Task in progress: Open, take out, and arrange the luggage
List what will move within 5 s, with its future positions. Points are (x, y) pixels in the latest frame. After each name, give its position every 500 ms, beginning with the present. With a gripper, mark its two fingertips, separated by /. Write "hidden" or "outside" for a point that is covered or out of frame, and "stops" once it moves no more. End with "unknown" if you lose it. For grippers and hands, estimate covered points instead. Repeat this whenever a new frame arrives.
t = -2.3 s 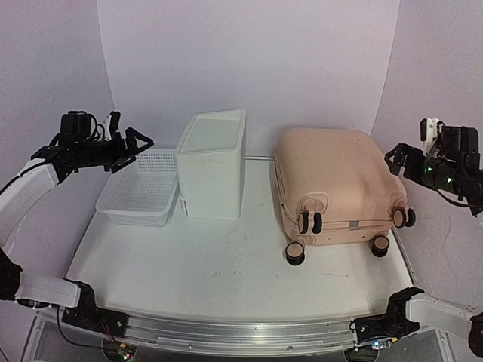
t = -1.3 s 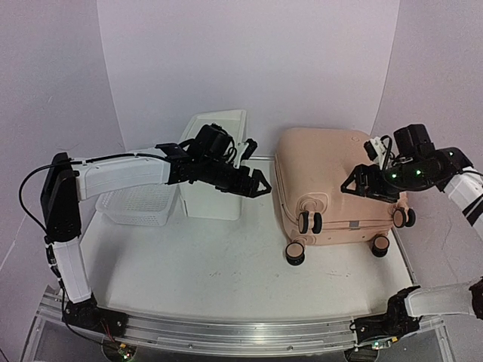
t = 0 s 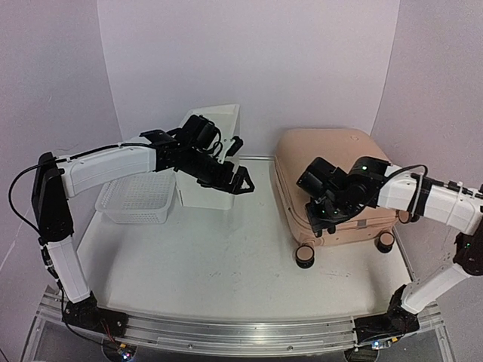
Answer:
pink hard-shell suitcase: (339, 189) (333, 191) (327, 192) (324, 193) (321, 193) (310, 194) (309, 194) (309, 194) (309, 192) stops
robot's left gripper: (229, 185)/(253, 190) (231, 191)/(255, 194) (226, 187)/(250, 190) (253, 203)/(277, 209) (260, 208)/(280, 216) (218, 190)/(242, 200) (227, 189)/(256, 202) (256, 222)/(279, 236) (262, 212)/(282, 224) (271, 206)/(294, 220) (297, 212)/(324, 226)
robot's right gripper: (313, 220)/(328, 215) (319, 225)/(334, 219) (263, 218)/(292, 207) (377, 185)/(405, 192) (374, 234)/(390, 240) (288, 252)/(311, 244) (354, 151)/(379, 163) (346, 129)/(364, 142) (353, 136)/(366, 149) (353, 177)/(367, 191) (363, 180)/(383, 193)

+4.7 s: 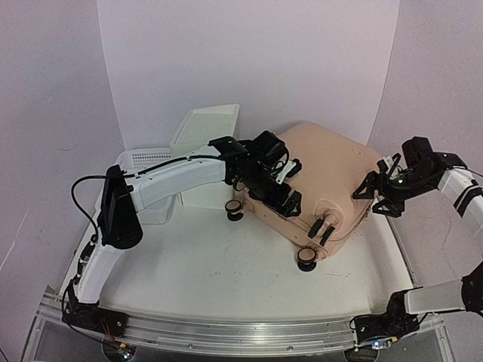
pink hard-shell suitcase: (308, 189) (308, 189) (308, 189) (303, 197) (296, 210) (294, 209) (293, 207) (296, 200) stops
robot's left gripper: (275, 203)/(299, 216) (310, 219)/(337, 236) (317, 226)/(331, 238) (290, 235)/(303, 250) (248, 243)/(260, 258) (242, 243)/(255, 257) (241, 241)/(254, 254) (269, 241)/(282, 252) (255, 228)/(282, 245) (242, 194)/(270, 194) (265, 180)/(292, 179)
robot's right gripper: (354, 196)/(373, 209) (364, 183)/(385, 196) (372, 186)/(392, 199) (374, 200)/(397, 209) (369, 213)/(386, 222) (341, 259)/(354, 260) (335, 247)/(346, 248) (348, 191)/(378, 193) (340, 143)/(365, 152) (332, 145)/(350, 156) (367, 166)/(386, 176)

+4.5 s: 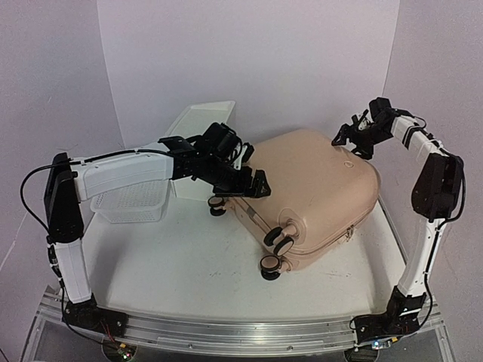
robot's left gripper: (242, 194)/(270, 194) (265, 180)/(292, 179) (260, 155)/(282, 157) (243, 168)/(266, 175) (248, 231)/(268, 247) (267, 250)/(276, 258) (268, 247)/(278, 253) (270, 240)/(279, 245) (270, 239)/(279, 244) (269, 236)/(269, 236) (243, 230)/(251, 234)
robot's right gripper: (332, 145)/(350, 156) (367, 166)/(386, 176) (356, 184)/(378, 193) (346, 199)/(370, 207) (342, 186)/(367, 192) (323, 188)/(349, 190) (323, 188)/(350, 189) (324, 187)/(351, 188) (323, 188)/(350, 189) (325, 191)/(352, 191) (330, 195)/(359, 192)

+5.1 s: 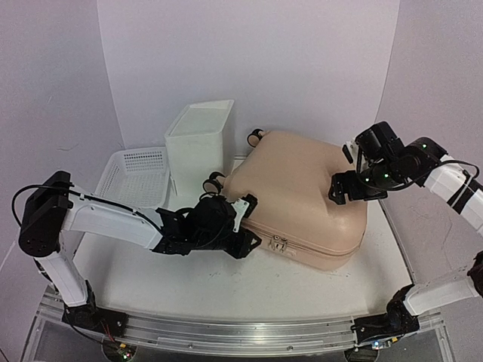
pink hard-shell suitcase: (295, 199) (295, 199) (295, 199) (295, 199) (294, 198) (294, 198) (294, 198) (294, 198) (296, 198) (324, 199) (346, 199)
robot's left gripper: (249, 236)/(260, 242) (270, 244)/(279, 249) (272, 239)/(277, 242) (268, 239)/(271, 241) (249, 235)/(249, 235) (210, 215)/(210, 215) (212, 220)/(223, 224) (192, 176)/(215, 175) (216, 175)/(223, 175) (251, 191)/(258, 192) (246, 222)/(261, 229)
robot's right gripper: (330, 196)/(359, 193) (329, 196)/(358, 193) (329, 196)/(358, 193) (328, 196)/(357, 194) (331, 193)/(360, 191) (331, 196)/(358, 185) (268, 182)/(296, 171) (249, 184)/(278, 177) (261, 189)/(290, 183) (279, 190)/(306, 178) (290, 212)/(302, 178)

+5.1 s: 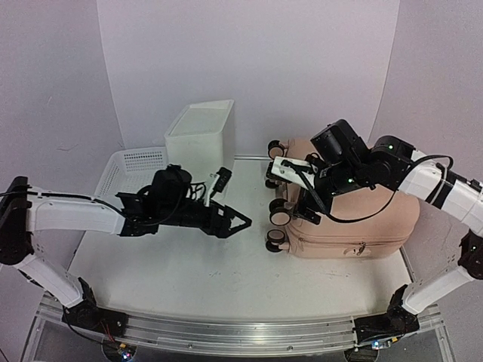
robot's left gripper: (234, 215)/(250, 222) (215, 219)/(229, 225) (212, 225)/(226, 232) (240, 234)/(253, 248) (277, 227)/(287, 240) (255, 243)/(267, 255) (268, 226)/(283, 237) (266, 235)/(280, 246) (242, 226)/(254, 232) (251, 206)/(257, 197) (259, 217)/(262, 215)
robot's right gripper: (289, 214)/(299, 179) (276, 224)/(274, 190) (276, 217)/(275, 200) (270, 201)/(273, 185) (270, 198)/(274, 182) (268, 201)/(273, 185) (265, 203)/(271, 187) (263, 203)/(270, 185) (248, 173)/(275, 150) (252, 169)/(282, 152) (259, 167)/(282, 158)

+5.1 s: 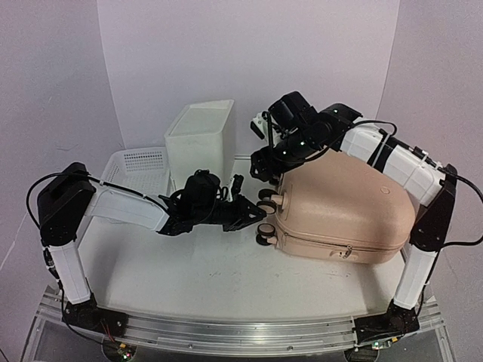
robot's left gripper: (262, 216)/(265, 214) (264, 204)/(267, 203) (265, 202)/(269, 201) (266, 204)/(270, 202) (267, 204)/(270, 202) (249, 216)/(260, 214) (266, 244)/(280, 261) (268, 233)/(284, 241) (275, 242)/(287, 249) (273, 232)/(287, 240) (280, 232)/(288, 236)
robot's right gripper: (253, 174)/(274, 165) (255, 185)/(279, 176) (253, 199)/(274, 188) (262, 208)/(277, 187) (264, 214)/(269, 185) (262, 201)/(265, 188) (261, 199)/(265, 188) (261, 199)/(265, 187) stops

